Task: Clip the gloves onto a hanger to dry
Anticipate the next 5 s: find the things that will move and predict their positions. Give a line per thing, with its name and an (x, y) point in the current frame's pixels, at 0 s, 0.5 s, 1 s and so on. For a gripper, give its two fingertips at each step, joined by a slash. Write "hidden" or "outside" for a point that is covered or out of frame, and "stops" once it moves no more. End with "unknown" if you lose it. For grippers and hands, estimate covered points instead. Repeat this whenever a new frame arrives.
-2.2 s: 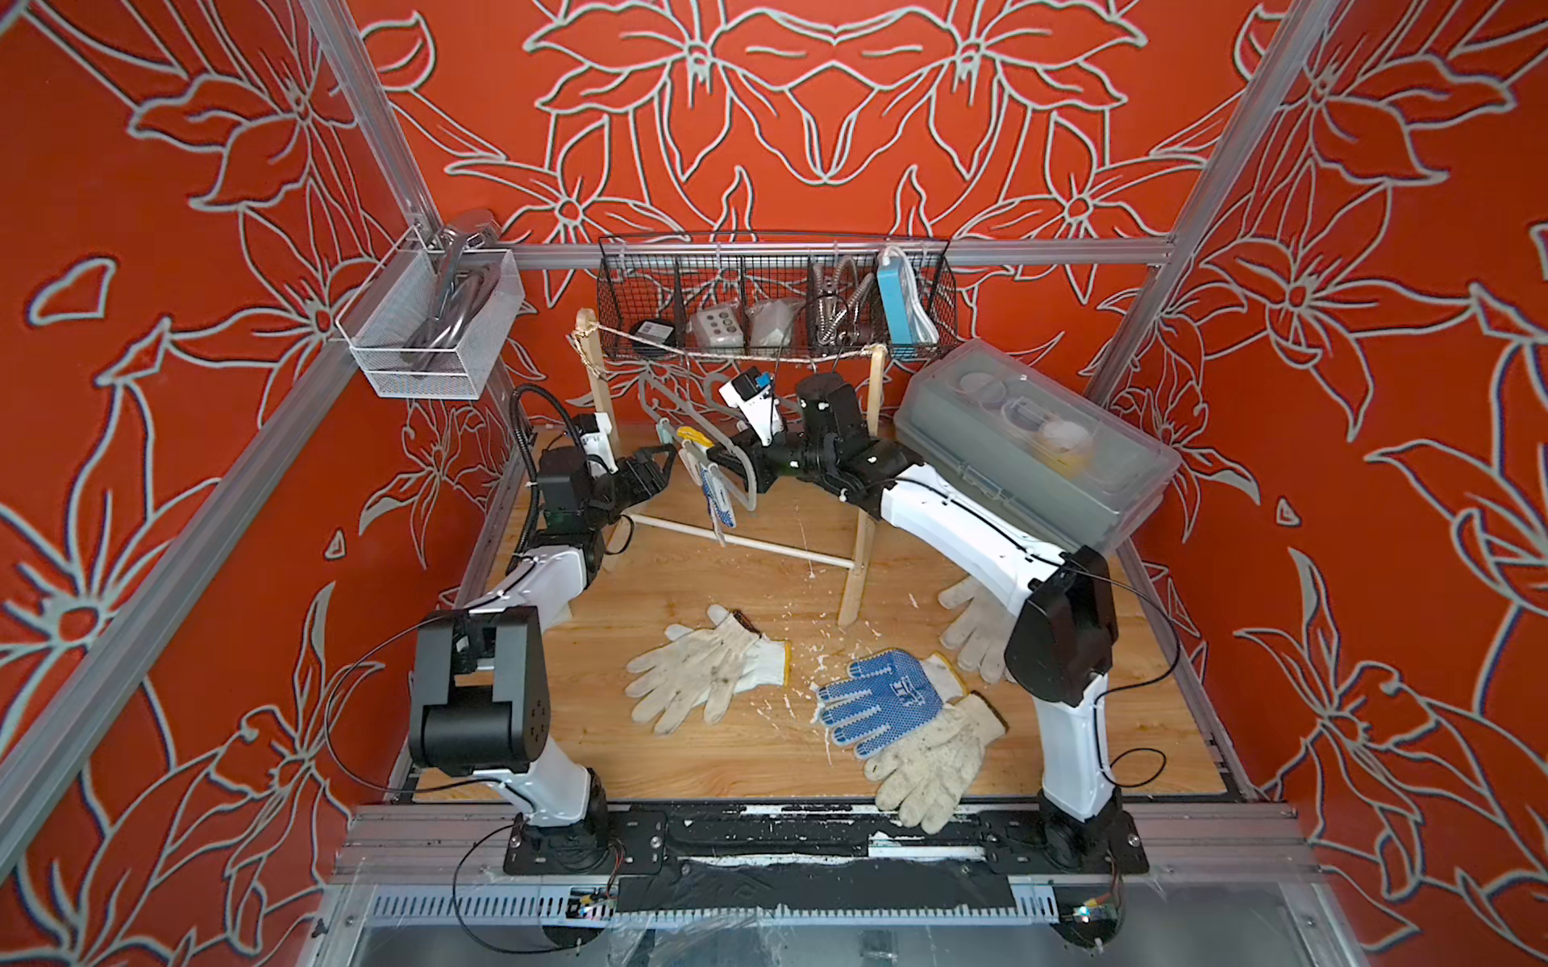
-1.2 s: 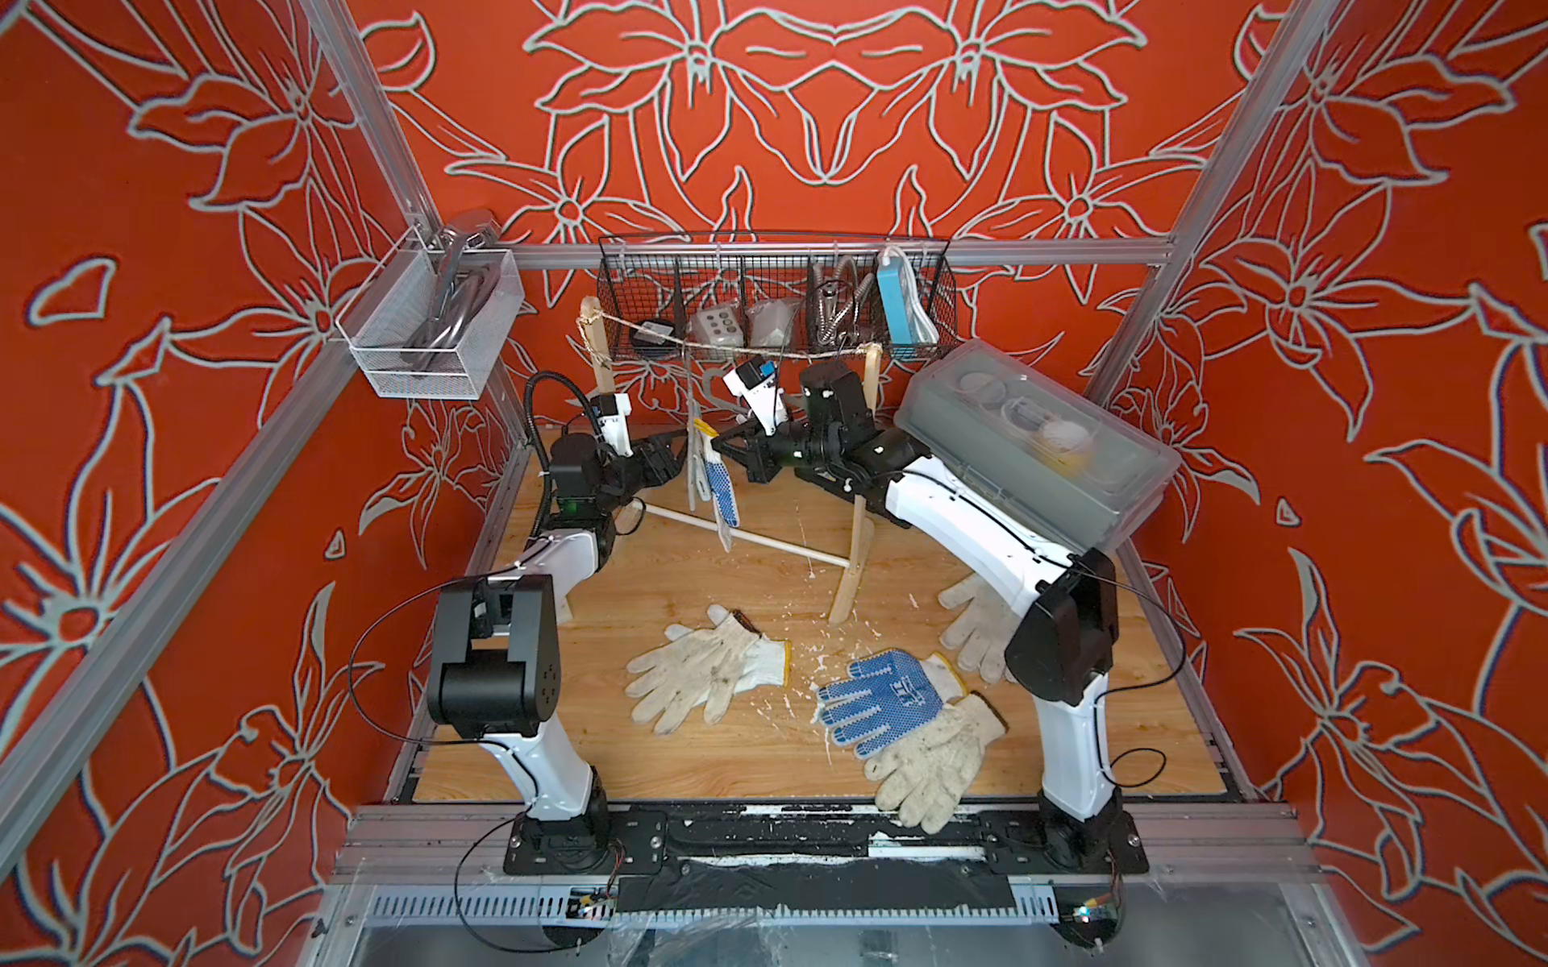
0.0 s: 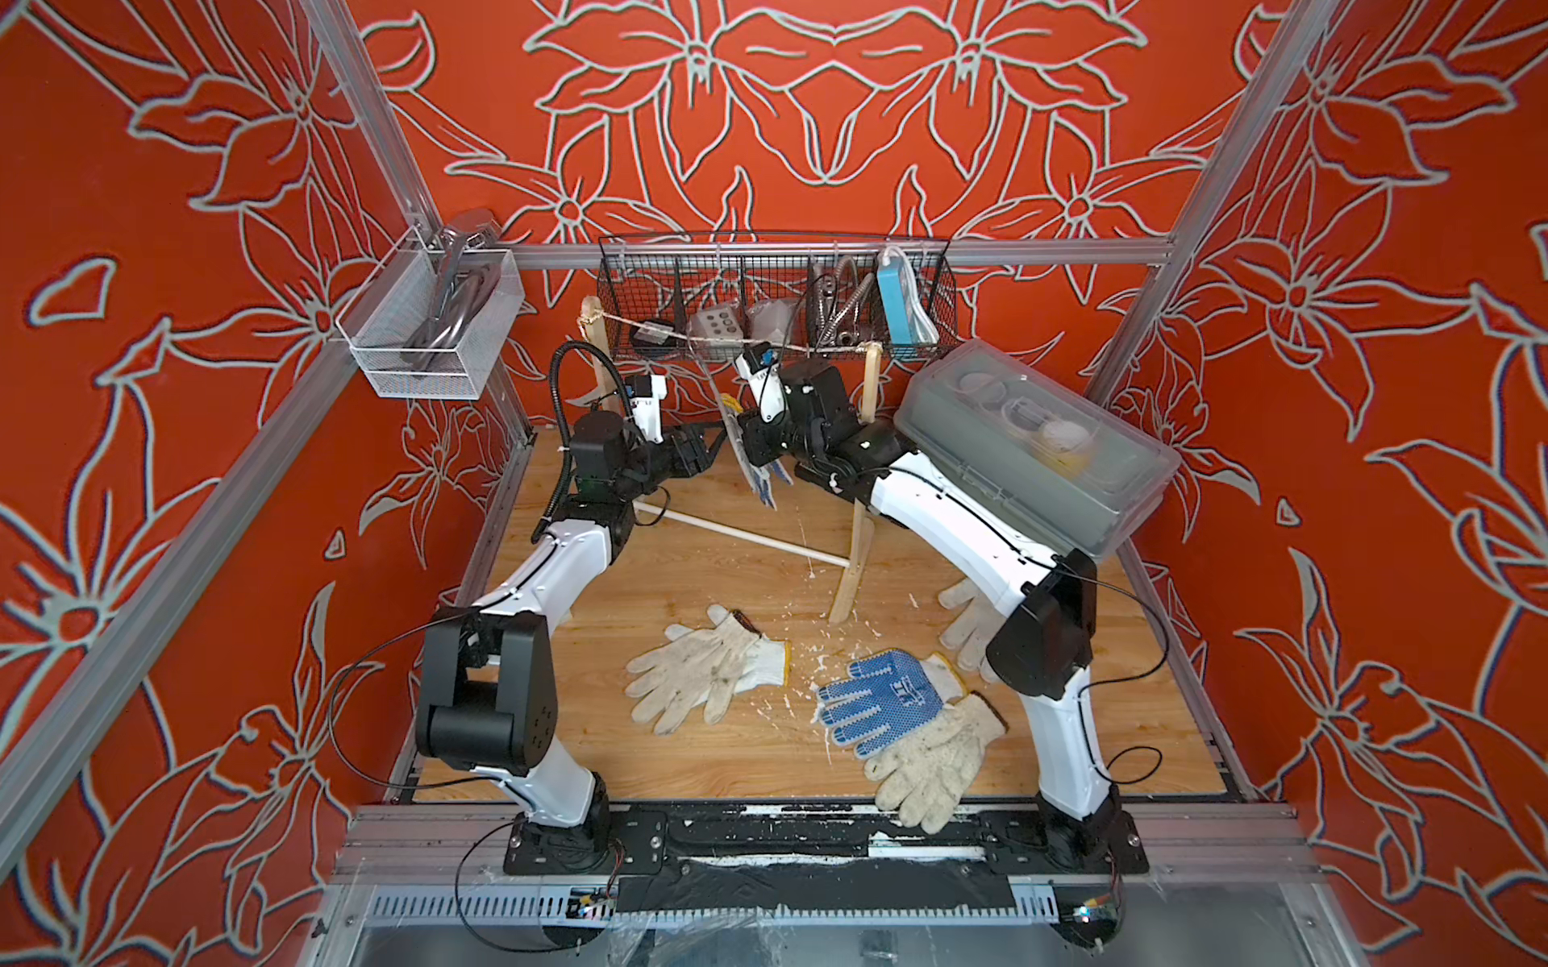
robot's left gripper: (706, 429)/(729, 426) (728, 425)/(752, 424) (707, 434)/(734, 434) (685, 435)/(714, 437) (669, 431)/(698, 428) (680, 425)/(705, 417) (700, 419)/(721, 414) (716, 416)/(732, 418) stops

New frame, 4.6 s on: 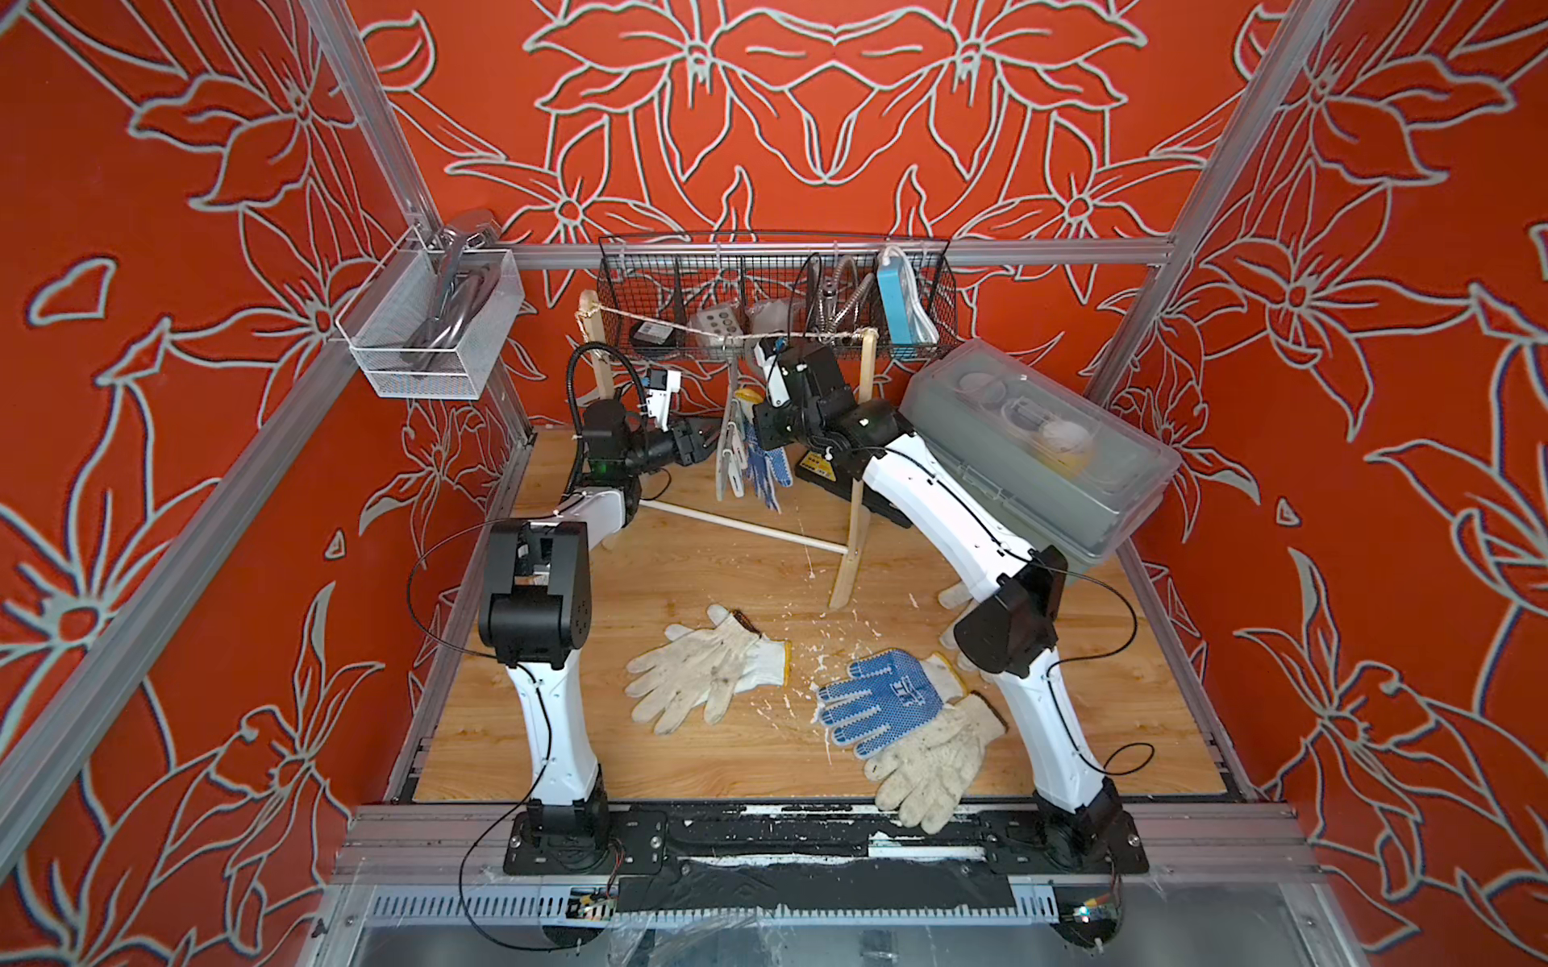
blue dotted glove with yellow cuff: (762, 452) (752, 450) (743, 447) (739, 446) (743, 442) (738, 441) (715, 447) (701, 456) (689, 464) stops
grey clip hanger: (738, 423) (735, 422) (733, 421) (732, 421) (745, 421) (760, 421) (775, 424) stops
robot's left gripper: (723, 422)/(734, 424) (722, 423)/(734, 427) (719, 422)/(730, 425) (721, 423)/(728, 423) (717, 421)/(726, 423) (711, 425)/(725, 429) (694, 432)/(710, 436) (669, 438)/(687, 439) (651, 424)/(666, 427) stops
robot's right gripper: (765, 409)/(766, 409) (746, 410)/(747, 410) (724, 414)/(725, 414) (719, 416)/(720, 416) (741, 414)/(742, 414) (731, 407)/(732, 407) (707, 420)/(708, 419) (691, 421)/(692, 421) (679, 428)/(680, 427) stops

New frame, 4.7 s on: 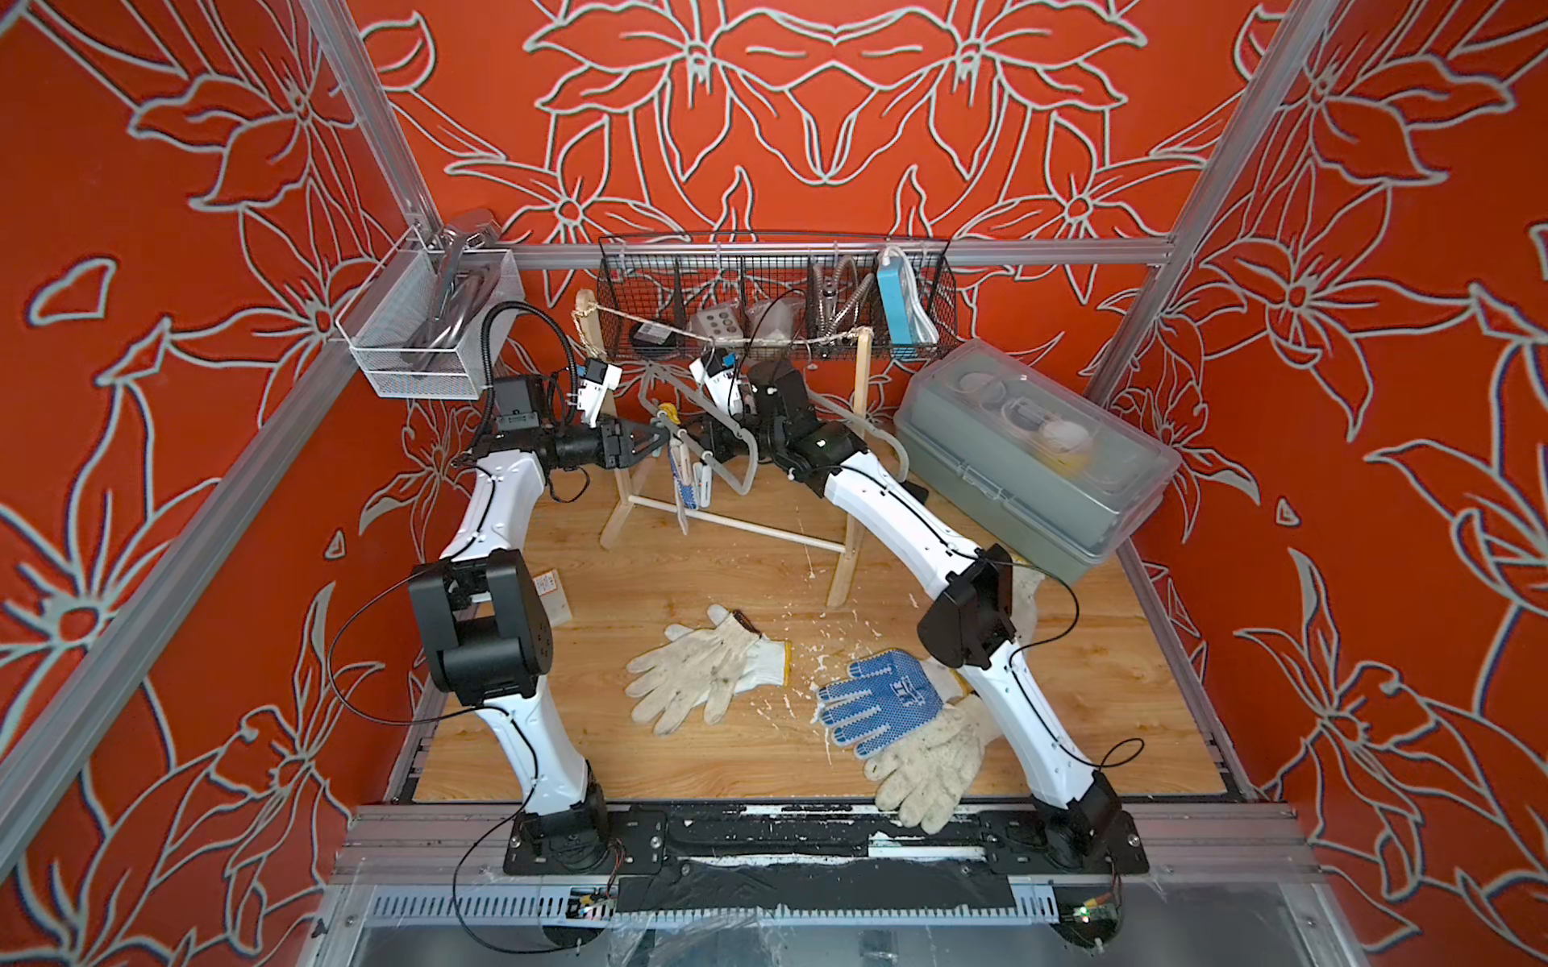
blue dotted glove with yellow cuff: (685, 469) (684, 469) (683, 469) (683, 473) (687, 481) (728, 517) (709, 537) stops
robot's left gripper: (653, 431)/(667, 435) (635, 429)/(651, 434) (642, 431)/(657, 436) (658, 430)/(668, 433) (662, 431)/(666, 433) (665, 439)/(669, 442) (682, 455)/(684, 459) stops
robot's right gripper: (675, 431)/(675, 431) (675, 431)/(675, 431) (673, 433)/(673, 433) (672, 434)/(673, 434) (679, 444)/(679, 444) (717, 485)/(717, 485) (708, 505)/(708, 504) (703, 499)/(703, 498) stops

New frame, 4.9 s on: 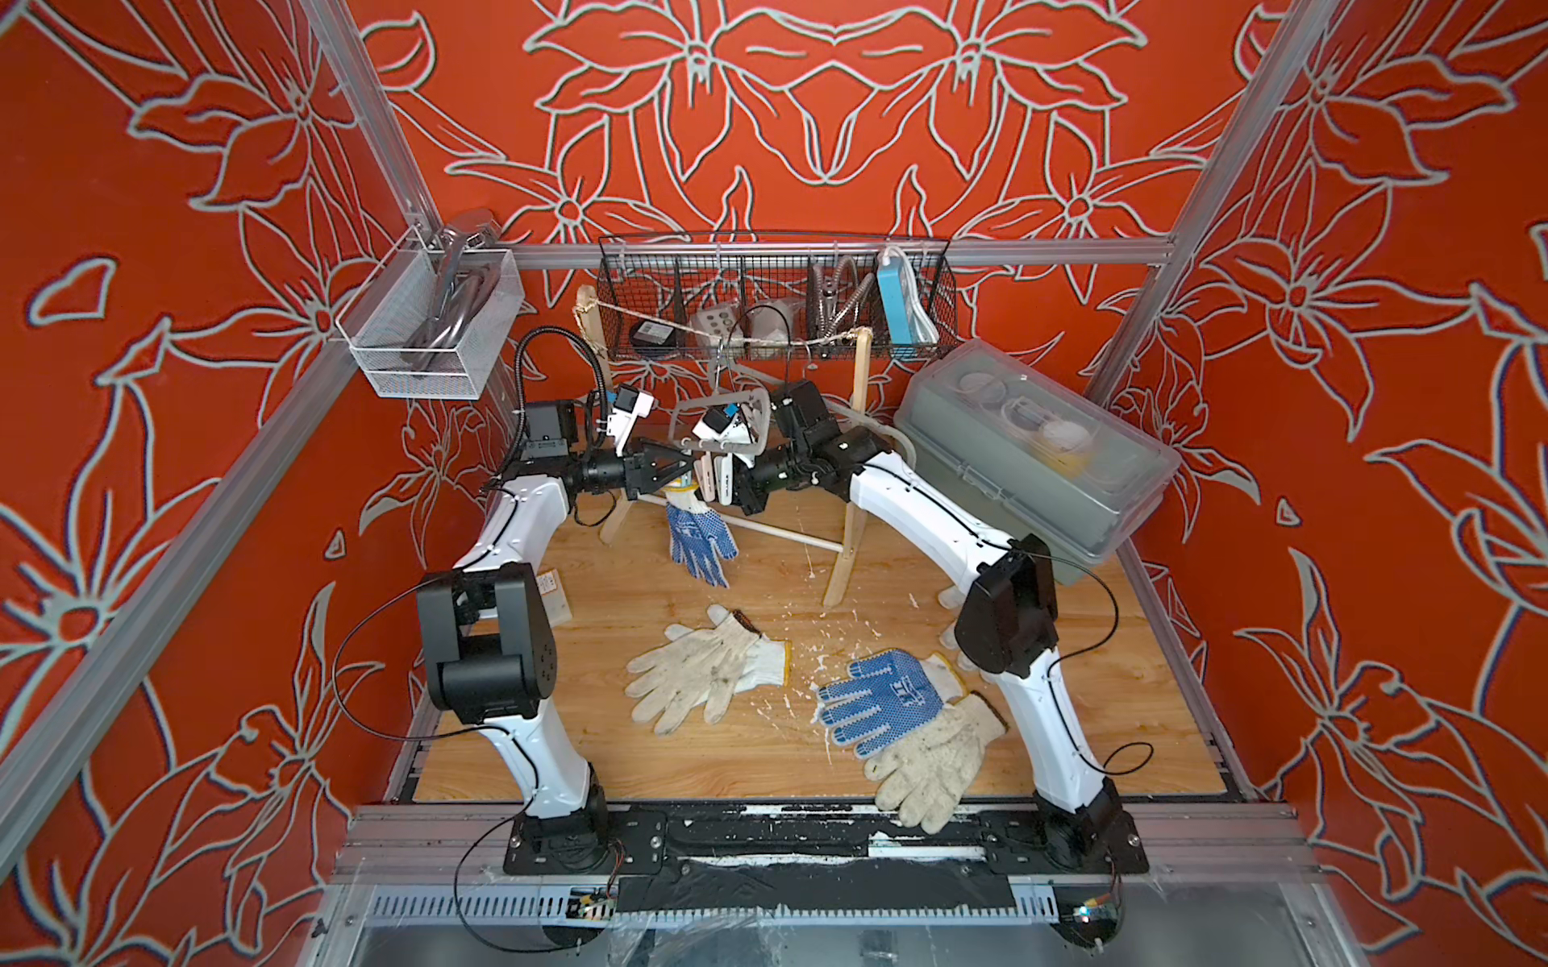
blue dotted glove with yellow cuff: (697, 534) (709, 517) (722, 499) (735, 481) stops
beige glove with dark red cuff: (694, 667) (694, 667) (694, 667) (694, 667) (694, 667) (694, 667) (693, 667) (692, 667) (701, 660) (722, 618) (751, 598)
robot's left gripper: (693, 458)/(695, 462) (691, 454)/(696, 462) (669, 441)/(690, 453) (666, 441)/(688, 451) (672, 446)/(692, 455) (682, 470)/(702, 476) (693, 481)/(712, 487) (694, 483)/(713, 489) (696, 486)/(714, 491) (694, 474)/(713, 482) (707, 455)/(723, 461)
robot's right gripper: (699, 493)/(699, 492) (700, 484)/(700, 484) (710, 474)/(714, 469) (734, 511)/(752, 491) (766, 572)/(793, 553) (753, 630)/(779, 619) (747, 641)/(760, 636) (748, 633)/(750, 632) (748, 621)/(751, 619) (757, 581)/(759, 580) (787, 563)/(788, 561)

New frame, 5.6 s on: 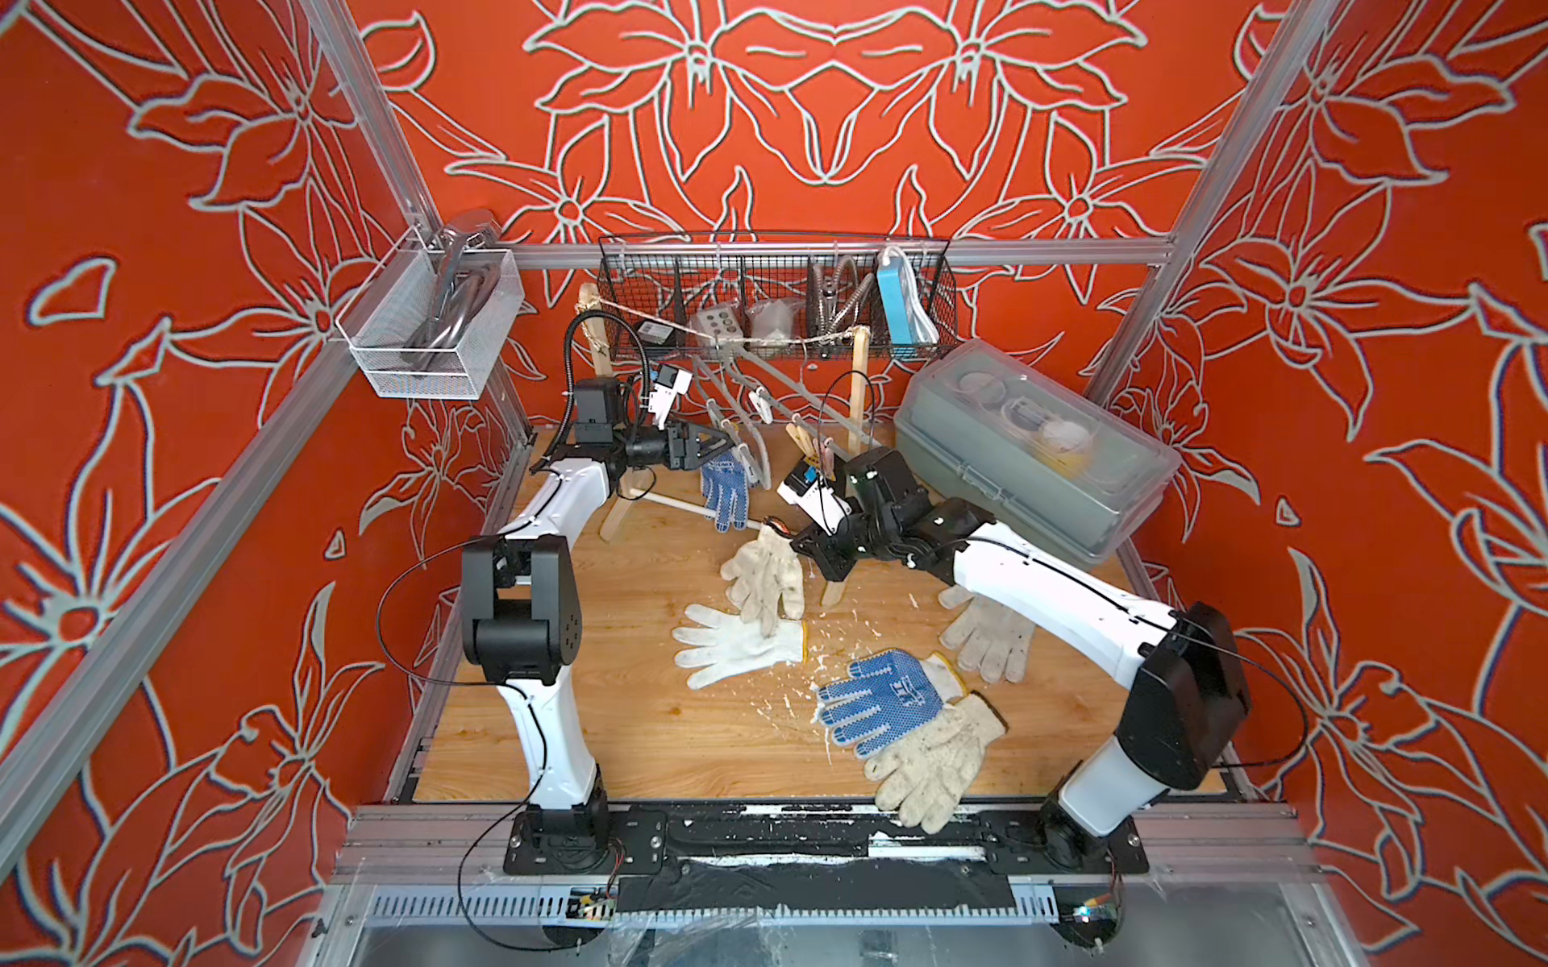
blue dotted glove with yellow cuff: (726, 481) (725, 478) (724, 476) (722, 477) (720, 485) (719, 498) (720, 504) (727, 509) stops
beige glove with dark red cuff: (764, 578) (766, 576) (768, 574) (776, 571) (780, 566) (761, 560) (744, 552) stops
robot's left gripper: (722, 435)/(734, 441) (731, 432)/(744, 437) (732, 421)/(742, 426) (734, 431)/(739, 434) (728, 448)/(731, 452) (722, 460)/(724, 465) stops
robot's right gripper: (793, 546)/(794, 545) (795, 545)/(796, 543) (795, 545)/(796, 544) (803, 538)/(804, 537) (805, 531)/(806, 529) (782, 525)/(783, 523) (759, 508)/(760, 506) (749, 503)/(749, 501) (747, 497)/(747, 495) (742, 488)/(743, 486) (743, 485)/(744, 483)

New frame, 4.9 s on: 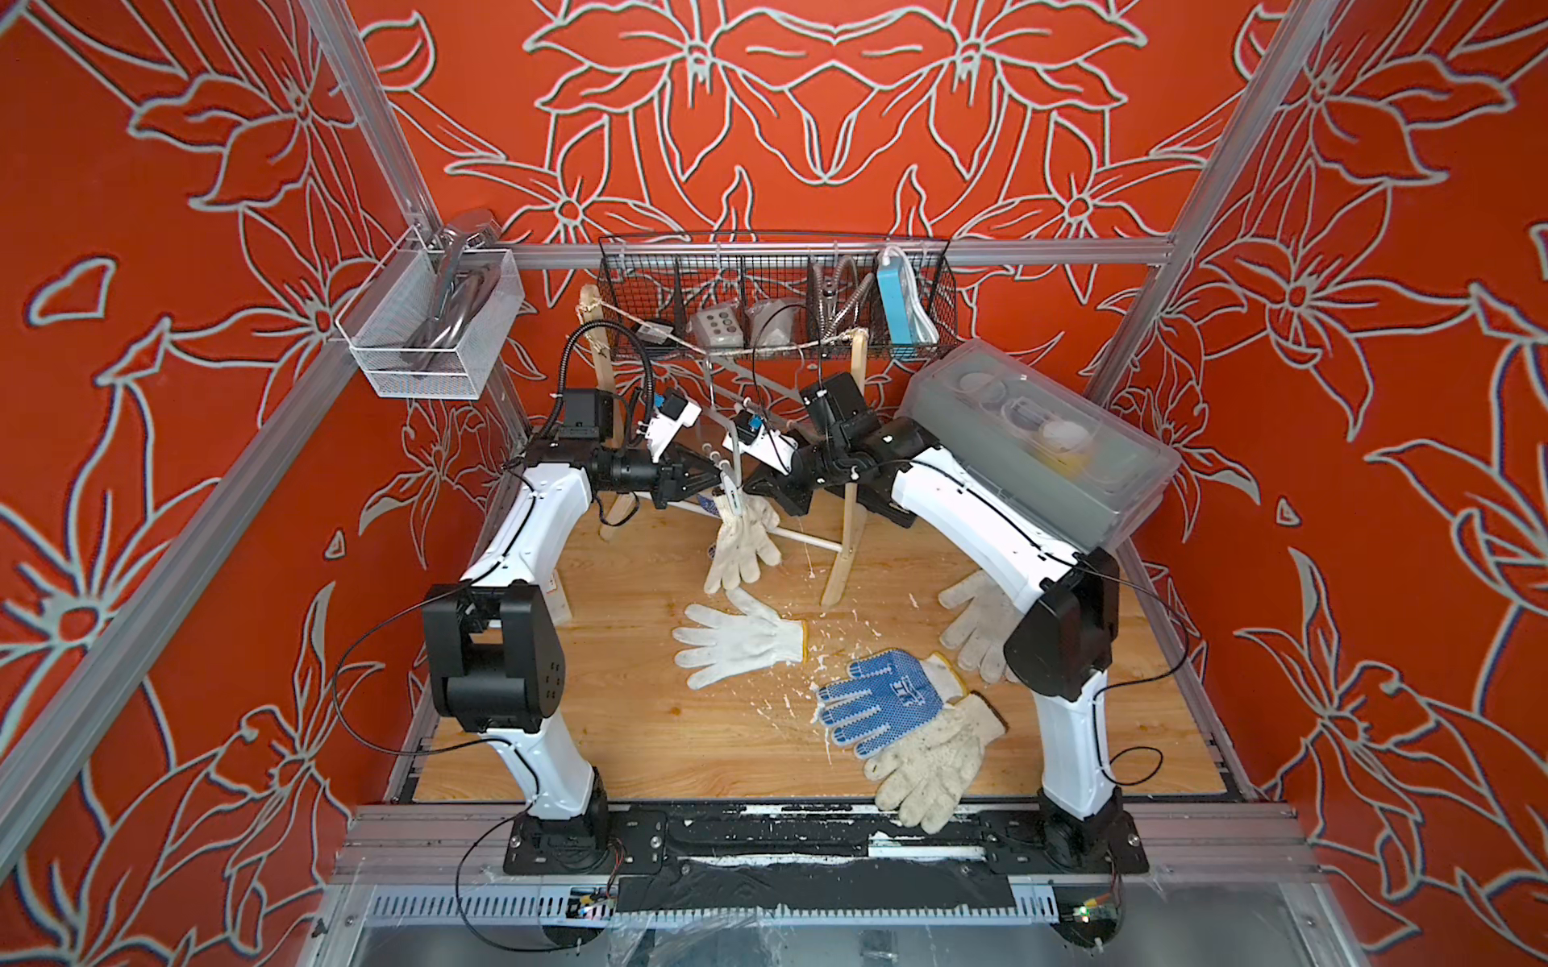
blue dotted glove with yellow cuff: (731, 515) (728, 503) (714, 479) (704, 468) stops
beige glove with dark red cuff: (743, 542) (740, 539) (738, 508) (735, 497) stops
white glove with yellow cuff: (740, 641) (740, 641) (740, 641) (740, 641) (740, 641) (740, 641) (753, 622) (773, 607) stops
robot's left gripper: (723, 471)/(725, 476) (720, 464)/(727, 473) (709, 456)/(724, 470) (694, 449)/(715, 465) (684, 475)/(710, 490) (678, 502)/(707, 515) (694, 520)/(720, 538) (739, 537)/(753, 565) (762, 557)/(768, 576) (770, 561)/(774, 575) (763, 545)/(771, 566)
robot's right gripper: (745, 489)/(745, 487) (739, 486)/(740, 482) (752, 516)/(763, 491) (796, 581)/(816, 557) (801, 658)/(826, 638) (801, 656)/(807, 651) (802, 617)/(802, 616) (803, 579)/(804, 578) stops

